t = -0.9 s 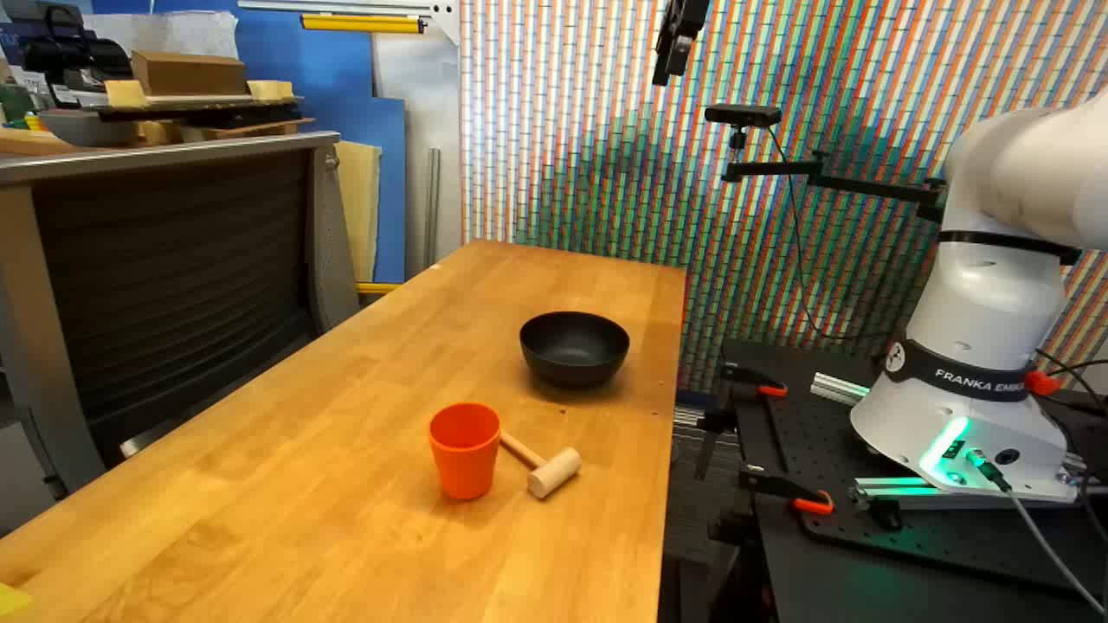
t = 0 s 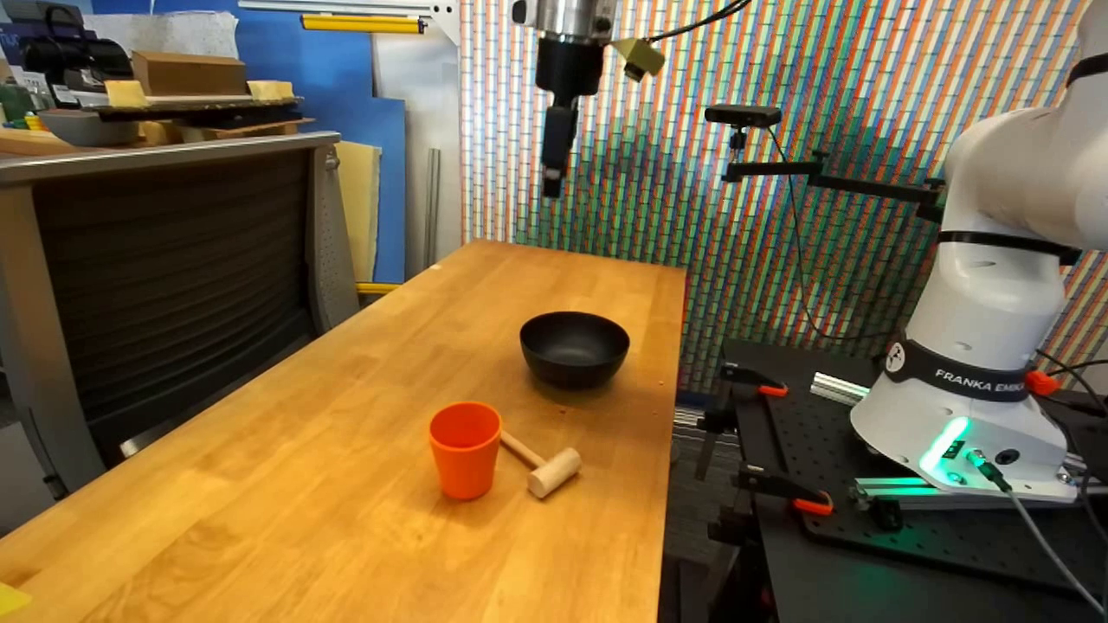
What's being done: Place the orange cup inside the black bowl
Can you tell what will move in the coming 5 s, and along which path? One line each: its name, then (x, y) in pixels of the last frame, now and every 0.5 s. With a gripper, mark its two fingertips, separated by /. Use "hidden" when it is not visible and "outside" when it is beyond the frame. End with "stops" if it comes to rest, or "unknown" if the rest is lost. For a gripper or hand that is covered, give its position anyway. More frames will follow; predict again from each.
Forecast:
orange cup: (464, 450) (464, 450) (464, 450) (464, 450) (464, 450) (464, 449) (465, 400) (493, 292) (553, 287) (562, 311) (572, 336)
robot gripper: (551, 196)/(557, 176) (520, 263)/(533, 235) (489, 330)/(508, 294) (465, 389)/(487, 349) (468, 412)/(481, 388) (471, 433)/(476, 423) (474, 382)/(475, 377) (503, 280)/(504, 274) (562, 272)/(564, 266) (568, 291)/(574, 283) (574, 311)/(584, 301)

